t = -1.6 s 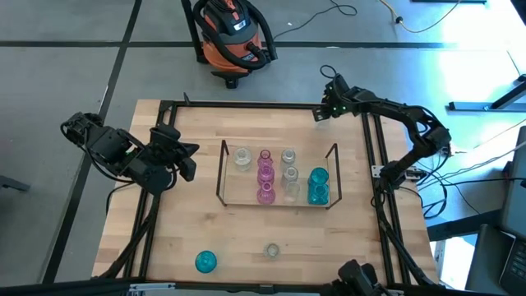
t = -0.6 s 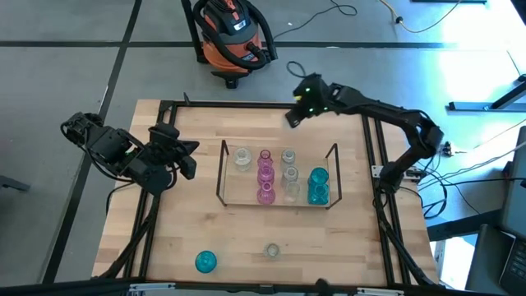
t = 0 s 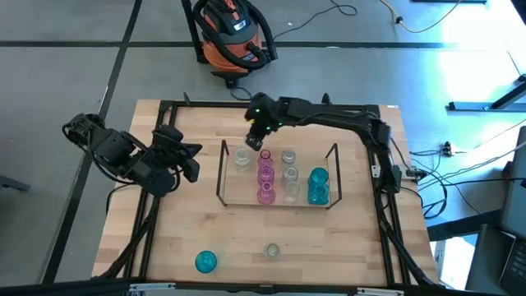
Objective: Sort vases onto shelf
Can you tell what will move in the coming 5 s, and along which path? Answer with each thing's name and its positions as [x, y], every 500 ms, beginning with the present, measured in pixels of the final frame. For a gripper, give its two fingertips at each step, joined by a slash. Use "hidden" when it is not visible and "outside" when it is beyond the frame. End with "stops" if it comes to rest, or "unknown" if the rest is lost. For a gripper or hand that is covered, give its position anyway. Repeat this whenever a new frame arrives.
clear faceted glass vase: [250, 141] [247, 150] [244, 158] stops
clear round glass vase: [242, 159] [237, 166] [233, 173] stops
robot's left gripper: [202, 146]/[202, 146] [208, 153]/[208, 153] [208, 152]/[208, 152] [208, 152]/[208, 152] [208, 151]/[208, 151] [198, 167]/[198, 167] [196, 183]/[196, 183] [207, 178]/[207, 178] [214, 179]/[214, 179] [221, 174]/[221, 174] [224, 175]/[224, 175]
robot's right gripper: [249, 134]/[250, 131] [244, 143]/[245, 140] [239, 151]/[240, 148] [237, 155]/[239, 152] [236, 159]/[238, 155] [235, 161]/[238, 153] [231, 150]/[235, 141] [243, 131]/[246, 124] [249, 116]/[253, 109] stops

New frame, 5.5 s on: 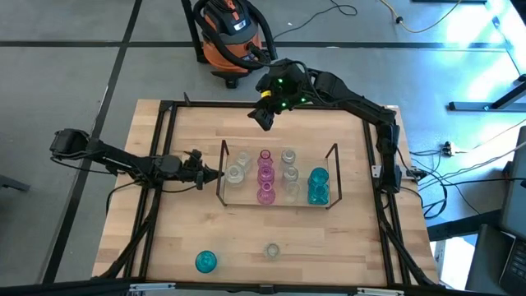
robot's left gripper: [225, 174]/[225, 174] [225, 172]/[225, 172] [226, 175]/[226, 175] [232, 175]/[232, 175] [232, 171]/[232, 171] [222, 167]/[222, 167] [205, 182]/[205, 182] [200, 250]/[200, 250] [205, 255]/[207, 261] [204, 252]/[206, 259] [202, 257]/[203, 263]
robot's right gripper: [249, 115]/[253, 108] [249, 114]/[254, 107] [249, 112]/[254, 105] [250, 111]/[254, 104] [252, 112]/[256, 105] [288, 135]/[289, 127] [301, 136]/[304, 127] stops

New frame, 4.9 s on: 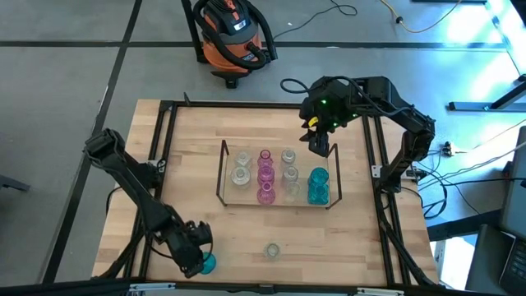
teal glass vase: [205, 262] [207, 262] [211, 255] [217, 235] [222, 223] [244, 212] [262, 173] [288, 136] [306, 129] [310, 138] [310, 147]
robot's left gripper: [202, 256]/[203, 262] [204, 256]/[205, 260] [207, 254]/[207, 255] [218, 230]/[218, 230] [220, 222]/[220, 222] [240, 212]/[240, 212] [254, 164]/[254, 164] [283, 130]/[283, 130] [306, 120]/[306, 120] [307, 136]/[307, 136] [309, 152]/[309, 152]
robot's right gripper: [301, 140]/[303, 129] [301, 140]/[303, 129] [301, 140]/[303, 129] [301, 139]/[303, 129] [301, 140]/[302, 129] [302, 147]/[301, 136] [317, 151]/[316, 140] [328, 140]/[331, 132] [334, 130]/[339, 123] stops

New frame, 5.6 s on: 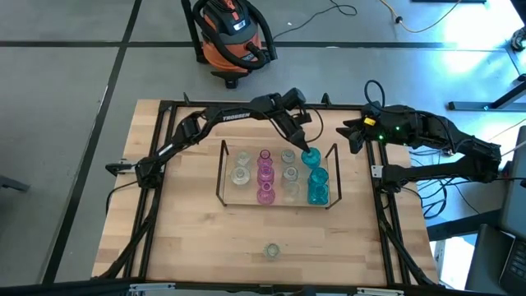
robot's left gripper: [310, 152]/[310, 153] [311, 155]/[312, 155] [311, 154]/[311, 154] [311, 152]/[312, 153] [307, 115]/[308, 116] [269, 118]/[270, 121] [270, 125]/[272, 130] [270, 127]/[272, 131] [271, 129]/[272, 133] [271, 130]/[272, 134] [272, 133]/[273, 138]
robot's right gripper: [337, 129]/[343, 124] [337, 132]/[343, 126] [337, 132]/[343, 127] [337, 133]/[342, 128] [327, 149]/[331, 143] [311, 162]/[314, 154] [305, 162]/[307, 155] [309, 161]/[311, 155] [312, 159]/[315, 154] [313, 158]/[317, 152] [310, 155]/[315, 147]

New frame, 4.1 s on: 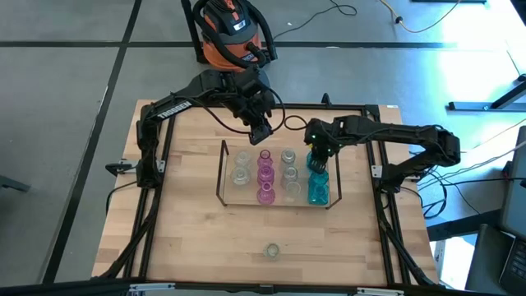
small clear glass vase: [272, 251] [272, 251] [272, 251] [272, 251] [272, 251] [272, 251] [272, 251] [264, 248] [256, 235] [247, 219] [239, 203]
robot's left gripper: [271, 129]/[272, 133] [271, 131]/[272, 135] [269, 137]/[270, 141] [244, 204]/[244, 210] [233, 264]/[234, 270] [249, 252]/[251, 257] [255, 244]/[257, 249] [256, 246]/[258, 251] [236, 258]/[238, 263] [231, 258]/[233, 263] [231, 259]/[233, 263]
robot's right gripper: [313, 159]/[316, 153] [315, 157]/[319, 150] [307, 156]/[310, 148] [312, 187]/[307, 176] [306, 231]/[300, 218] [288, 252]/[284, 239] [274, 258]/[272, 246] [261, 251]/[261, 243] [246, 236]/[246, 232] [230, 200]/[232, 196] [231, 201]/[233, 198]

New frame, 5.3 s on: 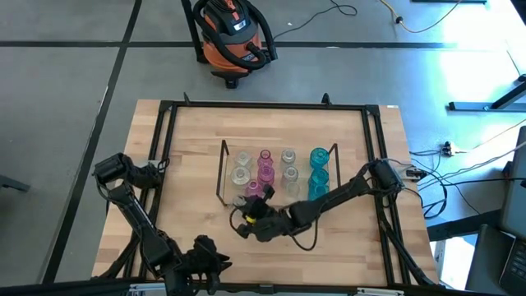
small clear glass vase: [240, 201] [232, 189] [233, 190] stops
robot's right gripper: [236, 201]/[238, 198] [227, 190]/[229, 187] [230, 189]/[232, 186] [232, 196]/[234, 193] [232, 194]/[235, 190] [231, 193]/[236, 189] [230, 192]/[234, 188] [227, 192]/[235, 183] [226, 186]/[235, 177] [251, 182]/[257, 176] [246, 177]/[252, 171]

